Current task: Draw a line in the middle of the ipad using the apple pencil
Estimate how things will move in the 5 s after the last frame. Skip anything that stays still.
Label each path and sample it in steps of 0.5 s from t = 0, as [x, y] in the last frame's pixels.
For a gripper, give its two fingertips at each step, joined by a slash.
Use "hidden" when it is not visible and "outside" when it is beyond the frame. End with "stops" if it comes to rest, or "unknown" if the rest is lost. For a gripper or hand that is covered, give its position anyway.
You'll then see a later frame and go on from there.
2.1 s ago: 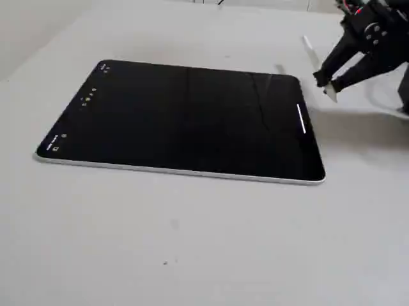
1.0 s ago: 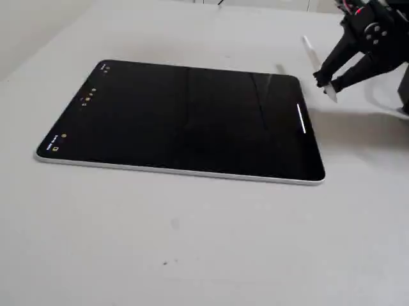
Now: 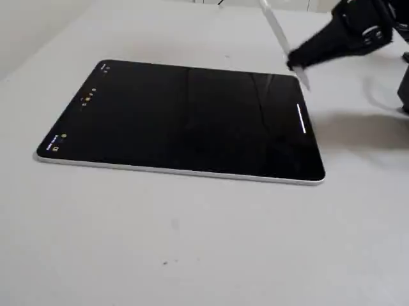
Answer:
white Apple Pencil: [284, 42] [248, 13] [190, 28] [155, 40] [143, 45] [146, 47] [160, 47] [183, 48] [199, 49] stops
black robot gripper: [291, 58]/[291, 64] [251, 28]/[246, 34] [195, 46]/[189, 53] [162, 60]/[156, 68] [151, 66]/[145, 75] [154, 68]/[148, 77] [168, 69]/[162, 78] [192, 70]/[187, 80] [208, 71]/[203, 82] stops

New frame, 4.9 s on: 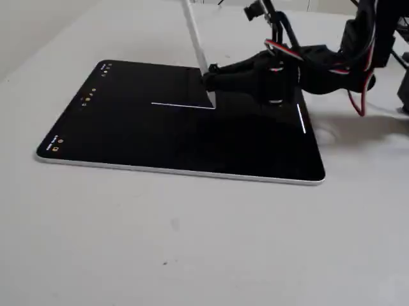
white Apple Pencil: [199, 49] [196, 42] [206, 1] hidden [321, 16] [326, 48] [326, 62] [323, 64] stops
black robot gripper: [208, 71]/[204, 82] [205, 64]/[200, 73] [206, 0]/[201, 1] outside [324, 15]/[332, 28] [329, 54]/[339, 65] [329, 71]/[340, 80] [326, 72]/[338, 82] stops

